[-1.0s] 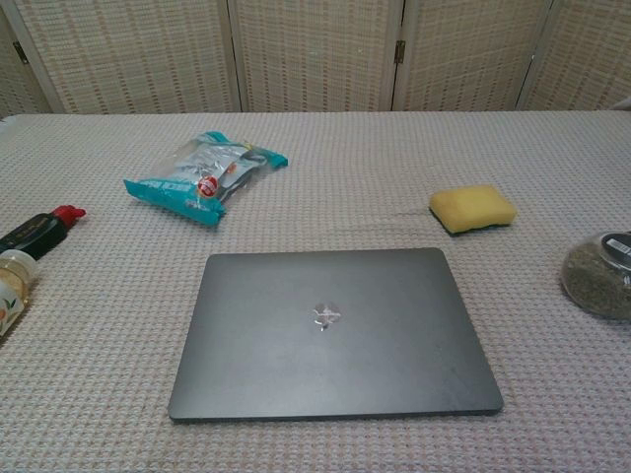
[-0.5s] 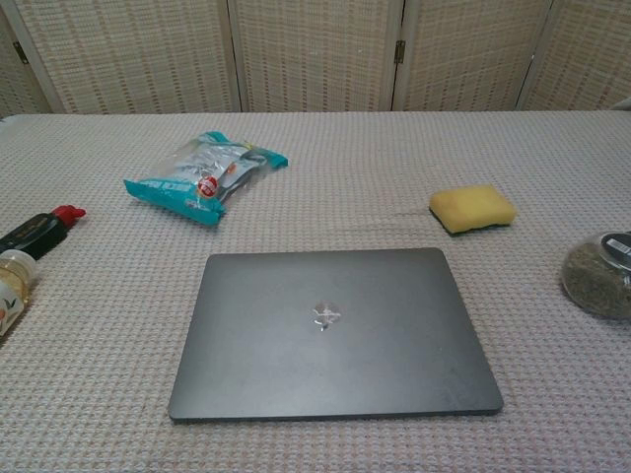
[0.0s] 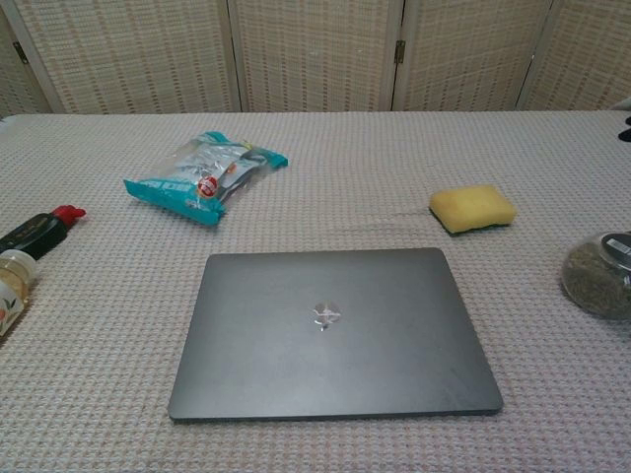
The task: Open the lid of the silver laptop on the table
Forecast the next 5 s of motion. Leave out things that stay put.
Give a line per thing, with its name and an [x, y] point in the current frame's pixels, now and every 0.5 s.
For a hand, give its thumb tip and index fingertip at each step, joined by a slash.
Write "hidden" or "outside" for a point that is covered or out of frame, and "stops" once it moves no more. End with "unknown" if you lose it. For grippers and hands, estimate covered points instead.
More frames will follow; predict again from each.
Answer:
silver laptop: [331, 338] [331, 338] [331, 338] [331, 338] [331, 335] [330, 329] [326, 320] [323, 306] [321, 292] [321, 284] [320, 280]
left robot hand: outside outside outside outside outside outside outside outside outside [57, 392]/[139, 305] [126, 381]/[202, 301]
right robot hand: [629, 222]/[619, 137] [502, 356]/[406, 257] [400, 402]/[305, 314] [357, 428]/[261, 347] [340, 425]/[246, 349] [334, 414]/[243, 339] [322, 398]/[238, 334] [310, 369]/[232, 320] [301, 336]/[227, 292] [295, 308]/[224, 265] [292, 293]/[222, 250]

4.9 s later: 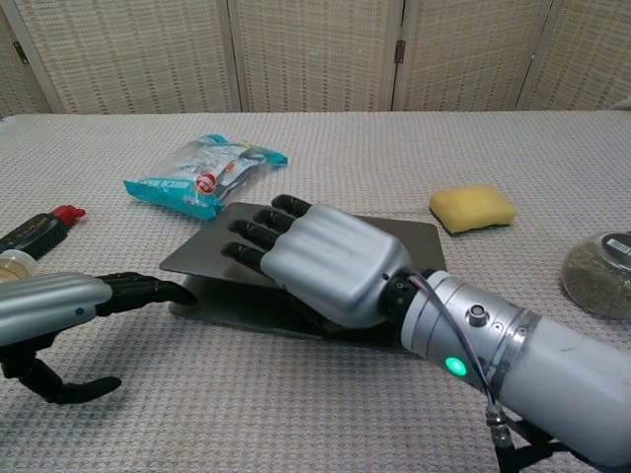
silver laptop: [320, 280] [320, 277] [320, 272] [320, 267] [321, 265] [320, 261] [322, 235] [327, 209] [330, 194] stops
left robot hand: [119, 381]/[196, 301] [159, 380]/[230, 303] [168, 383]/[239, 309] [171, 384]/[242, 311] [173, 384]/[242, 311] [173, 382]/[242, 310] [172, 383]/[242, 311] [172, 386]/[242, 313] [173, 386]/[243, 314] [171, 385]/[241, 313] [167, 380]/[238, 309]
right robot hand: [293, 295]/[222, 251] [292, 289]/[223, 247] [297, 293]/[229, 247] [303, 297]/[237, 246] [310, 297]/[245, 242] [316, 259]/[246, 192] [331, 162]/[275, 91] [355, 115]/[308, 51] [375, 93]/[334, 26] [385, 74]/[353, 10] [385, 69]/[354, 1]

